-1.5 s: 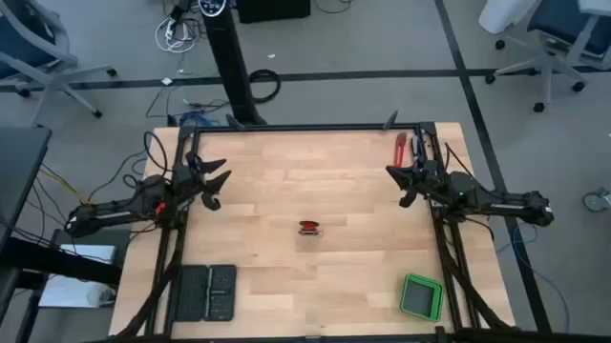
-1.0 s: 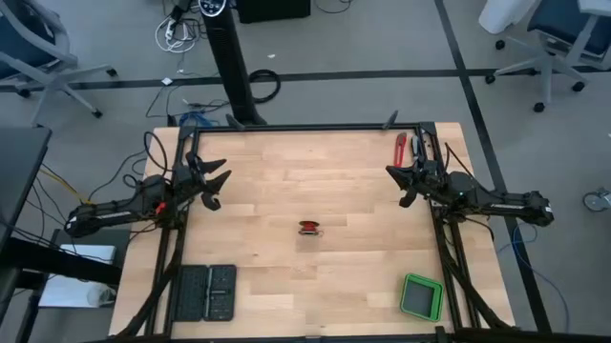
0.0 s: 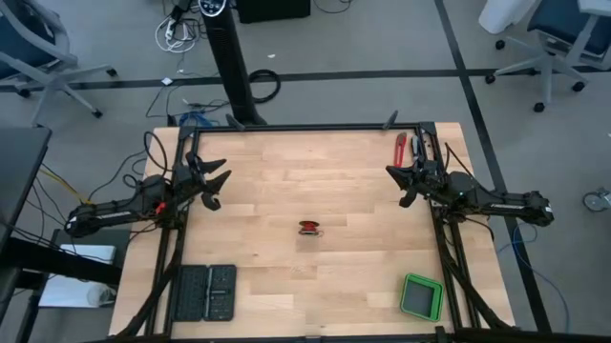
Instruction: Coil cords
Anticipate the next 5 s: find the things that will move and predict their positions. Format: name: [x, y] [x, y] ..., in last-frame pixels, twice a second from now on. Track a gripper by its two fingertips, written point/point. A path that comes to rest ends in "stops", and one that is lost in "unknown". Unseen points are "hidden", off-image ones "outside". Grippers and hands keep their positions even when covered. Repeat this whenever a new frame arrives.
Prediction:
robot's left gripper: [227, 162]/[232, 172] [227, 162]/[232, 172] [227, 162]/[232, 172] [227, 162]/[232, 172] [226, 161]/[230, 171] [229, 163]/[232, 172] [255, 175]/[258, 184] [287, 189]/[289, 200] [301, 210]/[303, 221] [299, 221]/[302, 232] [292, 229]/[295, 240]
robot's right gripper: [386, 168]/[386, 168] [386, 168]/[386, 168] [386, 168]/[386, 167] [394, 160]/[394, 160] [379, 179]/[379, 179] [370, 186]/[370, 185] [357, 192]/[357, 190] [348, 209]/[347, 203] [344, 218]/[343, 212] [328, 226]/[328, 220] [318, 226]/[318, 221]

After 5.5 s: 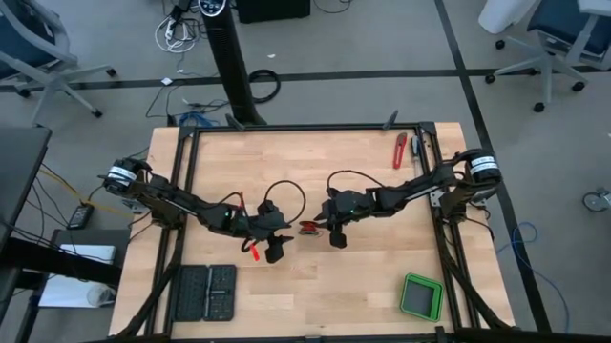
red wire spool: [308, 228] [308, 228] [308, 228] [309, 221] [309, 205] [307, 197] [305, 191] [304, 192] [303, 192] [303, 193] [306, 199]
robot's left gripper: [291, 227]/[293, 238] [291, 227]/[294, 238] [292, 224]/[295, 235] [291, 223]/[294, 234] [295, 217]/[299, 228] [299, 204]/[304, 215] [301, 194]/[306, 205] [308, 196]/[312, 207] [307, 193]/[312, 204] [309, 196]/[309, 196] [307, 193]/[307, 193]
robot's right gripper: [315, 226]/[315, 221] [315, 224]/[315, 220] [317, 223]/[317, 222] [317, 222]/[317, 222] [322, 200]/[322, 200] [318, 197]/[318, 197] [317, 188]/[317, 188] [317, 188]/[317, 188] [316, 191]/[316, 191] [316, 192]/[316, 192] [318, 198]/[318, 198]

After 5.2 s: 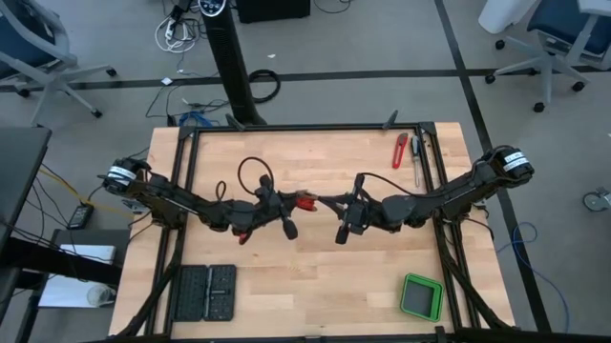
red wire spool: [306, 202] [310, 201] [309, 193] [308, 186] [307, 178] [320, 197] [330, 168] [321, 151] [326, 166] [330, 181] [335, 196]
robot's left gripper: [306, 194]/[306, 194] [296, 198]/[296, 198] [296, 201]/[296, 201] [303, 206]/[303, 206] [299, 197]/[299, 197] [286, 192]/[286, 192] [288, 219]/[288, 219] [290, 224]/[290, 224] [285, 207]/[285, 207] [279, 200]/[279, 200] [270, 204]/[270, 204]
robot's right gripper: [319, 199]/[319, 199] [323, 198]/[323, 198] [325, 175]/[325, 175] [325, 162]/[325, 162] [320, 179]/[320, 179] [333, 195]/[333, 195] [341, 169]/[341, 169] [334, 153]/[334, 153] [327, 178]/[327, 178] [334, 204]/[334, 204] [347, 195]/[347, 195]

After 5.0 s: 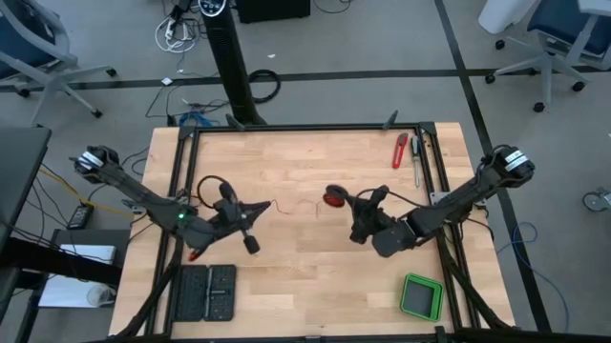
red wire spool: [335, 196] [343, 155] [332, 141] [324, 175] [326, 210] [337, 213] [346, 201] [344, 196] [341, 188] stops
robot's left gripper: [270, 204]/[270, 204] [277, 223]/[277, 223] [284, 234]/[284, 234] [273, 212]/[273, 212] [264, 198]/[264, 198] [266, 187]/[266, 187] [279, 201]/[279, 202] [285, 198]/[292, 215] [297, 197]/[305, 210] [308, 193]/[316, 206] [314, 194]/[322, 207]
robot's right gripper: [347, 195]/[347, 195] [352, 158]/[352, 158] [344, 139]/[344, 139] [335, 183]/[335, 183] [338, 212]/[338, 212] [351, 215]/[351, 215] [358, 199]/[358, 199] [350, 197]/[350, 197] [349, 182]/[349, 182] stops

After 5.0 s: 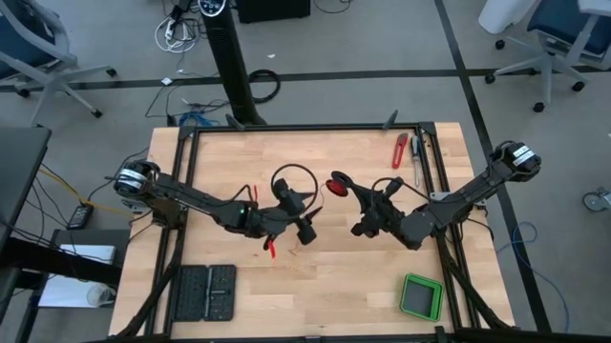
red wire spool: [339, 185] [336, 186] [336, 185] [337, 185] [339, 180] [336, 170] [331, 179] [342, 198] [355, 193] [367, 151] [361, 146]
robot's left gripper: [314, 194]/[322, 207] [316, 205]/[321, 219] [311, 207]/[315, 220] [309, 212]/[309, 212] [309, 236]/[309, 236] [307, 257]/[307, 257] [288, 228]/[288, 228] [271, 218]/[271, 218] [271, 211]/[271, 211] [282, 228]/[282, 228] [291, 232]/[291, 232]
robot's right gripper: [352, 186]/[352, 186] [350, 186]/[350, 186] [350, 186]/[350, 186] [351, 185]/[351, 185] [351, 185]/[351, 185] [349, 166]/[349, 166] [343, 179]/[343, 179] [354, 206]/[354, 206] [367, 193]/[367, 193] [378, 152]/[378, 152] [388, 141]/[388, 141]

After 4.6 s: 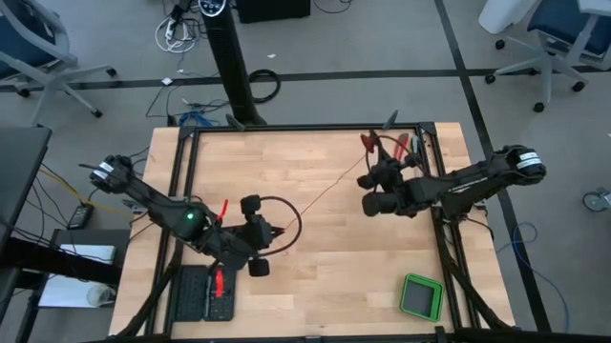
red wire spool: [369, 142] [359, 148] [349, 153] [342, 187] [344, 197] [343, 185] [330, 191] [326, 196] [324, 197] [324, 199] [331, 189]
robot's left gripper: [284, 231]/[284, 231] [291, 229]/[291, 229] [286, 212]/[286, 212] [271, 188]/[271, 188] [276, 191]/[284, 205] [294, 215]/[298, 232] [303, 203]/[311, 219] [306, 195]/[314, 211] [309, 193]/[315, 202] [312, 199]/[312, 200] [299, 201]/[299, 201]
robot's right gripper: [380, 148]/[380, 148] [390, 140]/[390, 140] [361, 151]/[361, 151] [354, 201]/[354, 201] [356, 201]/[356, 201] [358, 179]/[358, 179] [343, 190]/[343, 190] [338, 195]/[338, 195] [337, 196]/[337, 196] [337, 197]/[337, 197] [342, 194]/[342, 194]

